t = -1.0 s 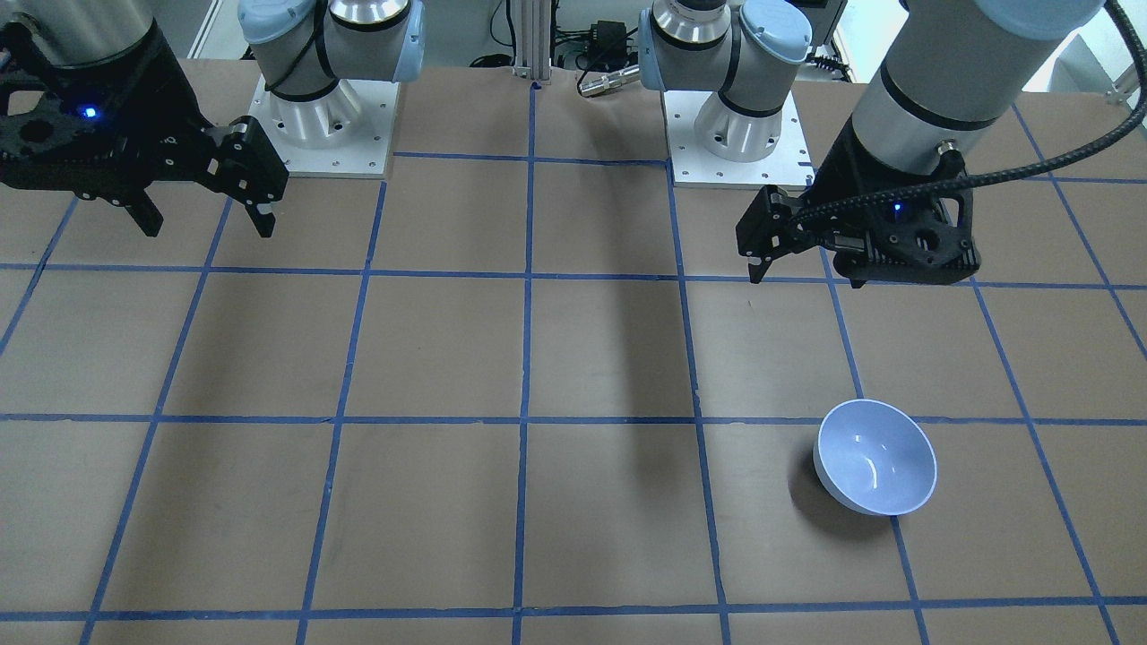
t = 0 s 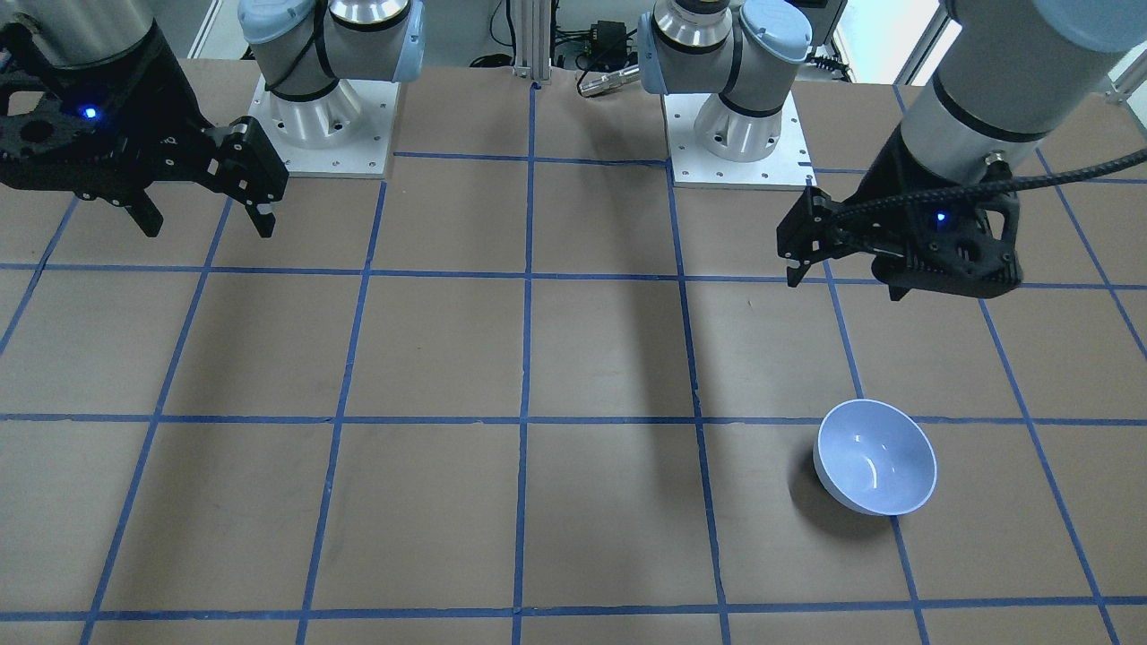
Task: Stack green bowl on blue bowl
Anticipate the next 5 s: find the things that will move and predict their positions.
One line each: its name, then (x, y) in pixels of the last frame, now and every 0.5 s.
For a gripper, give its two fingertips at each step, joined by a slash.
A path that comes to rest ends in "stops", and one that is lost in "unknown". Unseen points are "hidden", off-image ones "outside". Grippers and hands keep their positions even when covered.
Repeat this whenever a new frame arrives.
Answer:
robot's left gripper: (890, 293)/(797, 279) (1062, 314)/(973, 281) outside/(1137, 326) outside outside outside outside outside outside outside outside

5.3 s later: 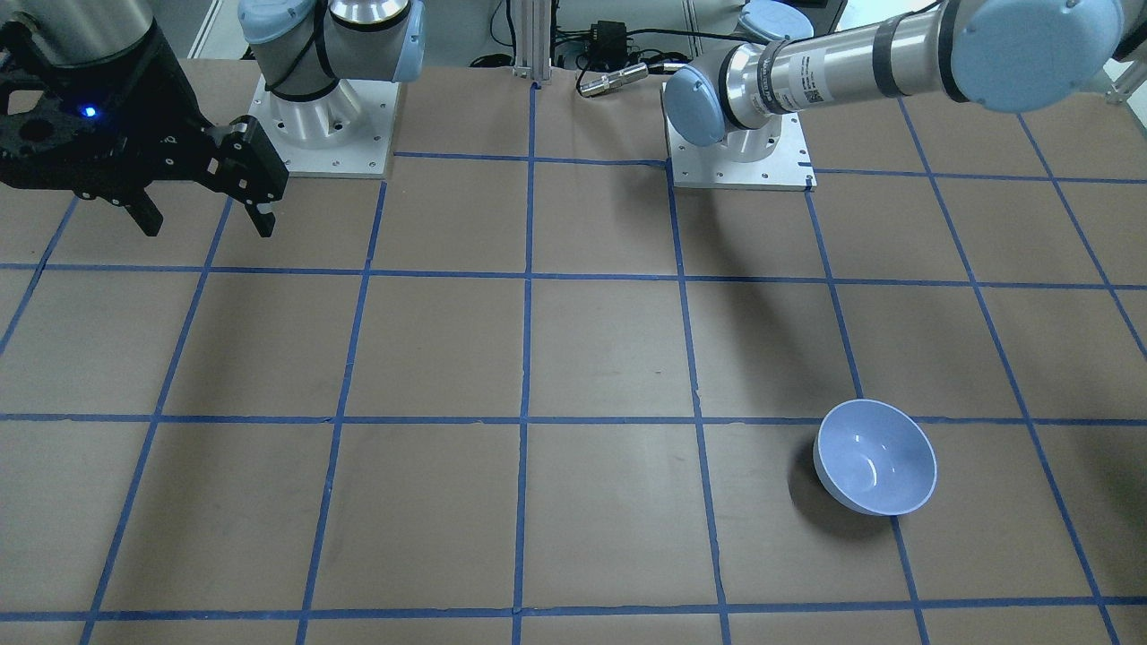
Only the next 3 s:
green bowl: hidden hidden (1017, 455) (961, 456) (905, 457) (884, 456) (884, 455)
robot's left gripper: outside (1137, 423)/(1134, 419) (967, 404)/(963, 400) (895, 402)/(892, 399) (865, 408)/(863, 405) (891, 426)/(853, 384) (916, 368)/(845, 321)

